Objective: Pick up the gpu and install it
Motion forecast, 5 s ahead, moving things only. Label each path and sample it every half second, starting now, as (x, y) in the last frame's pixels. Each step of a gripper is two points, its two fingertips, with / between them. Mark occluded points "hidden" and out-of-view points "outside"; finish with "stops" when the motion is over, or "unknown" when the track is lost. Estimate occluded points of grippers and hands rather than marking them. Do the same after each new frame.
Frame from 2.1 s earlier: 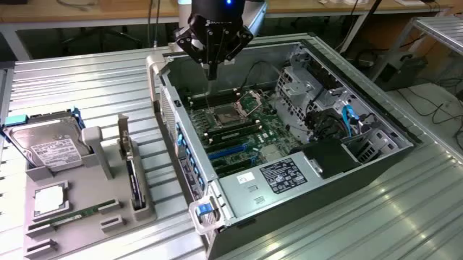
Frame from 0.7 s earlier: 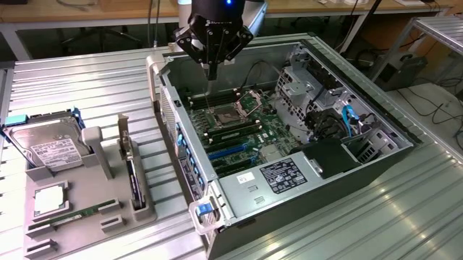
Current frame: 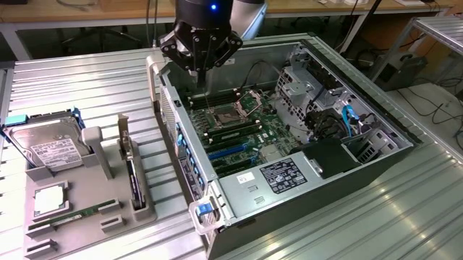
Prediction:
gripper: (202, 84)/(201, 84) (191, 90)/(190, 90) (176, 97)/(176, 97) (161, 106)/(161, 106) (147, 115)/(146, 115) (135, 123)/(134, 123) (126, 131)/(125, 131) (124, 132)/(124, 132) (125, 132)/(124, 132) (125, 132)/(124, 132) (128, 131)/(122, 133)

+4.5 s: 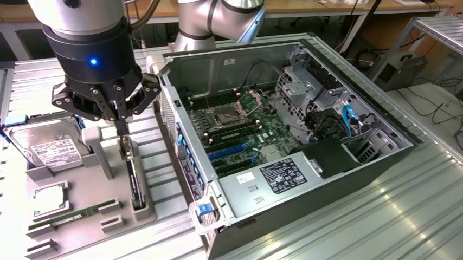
gripper: (125, 132)/(124, 132) (128, 131)/(122, 133) (136, 130)/(114, 134) (137, 135)/(115, 139) (139, 141)/(117, 146) (140, 147)/(119, 151) (141, 152)/(120, 156) (141, 155)/(121, 159) (141, 158)/(121, 162) (141, 161)/(122, 165) (141, 164)/(122, 168)

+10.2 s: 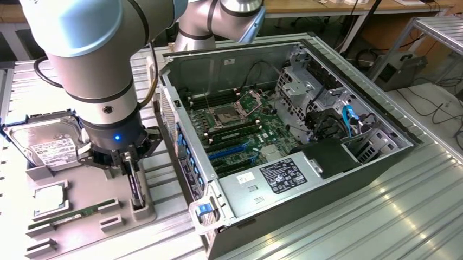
graphics card: (132, 170) (130, 164) (128, 158) (126, 153) (125, 147) (130, 136) (141, 126) (155, 117) (169, 114) (185, 111) (202, 108)
gripper: (136, 170)/(127, 173) (134, 165)/(125, 168) (132, 157)/(122, 160) (129, 146)/(119, 149) (128, 138)/(117, 141) (132, 126)/(120, 129) (141, 116)/(129, 118) (156, 103)/(144, 106) (174, 96)/(162, 99) (191, 93)/(179, 95) (211, 89)/(200, 92)

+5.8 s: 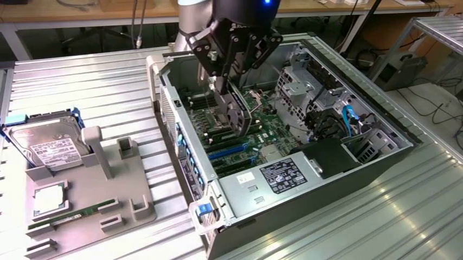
graphics card: (230, 103) (240, 101) (251, 100) (259, 99) stops
gripper: (231, 89)/(221, 91) (241, 89)/(232, 91) (254, 90)/(245, 92) (263, 91)/(255, 93) (263, 91)/(255, 93) stops

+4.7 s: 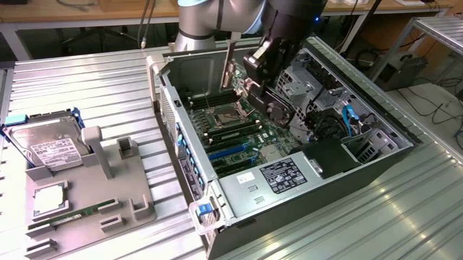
graphics card: (261, 96) (260, 96) (258, 96) (256, 96) (254, 98) (252, 100) (251, 102) (250, 105) (249, 108) (248, 112) (247, 116)
gripper: (264, 90)/(259, 94) (264, 90)/(259, 94) (263, 90)/(259, 95) (261, 91)/(258, 97) (260, 92)/(258, 98) (259, 95)/(258, 101) (258, 97)/(258, 103) (257, 99)/(258, 106) (256, 103)/(258, 109) (255, 106)/(258, 112) (253, 111)/(257, 117)

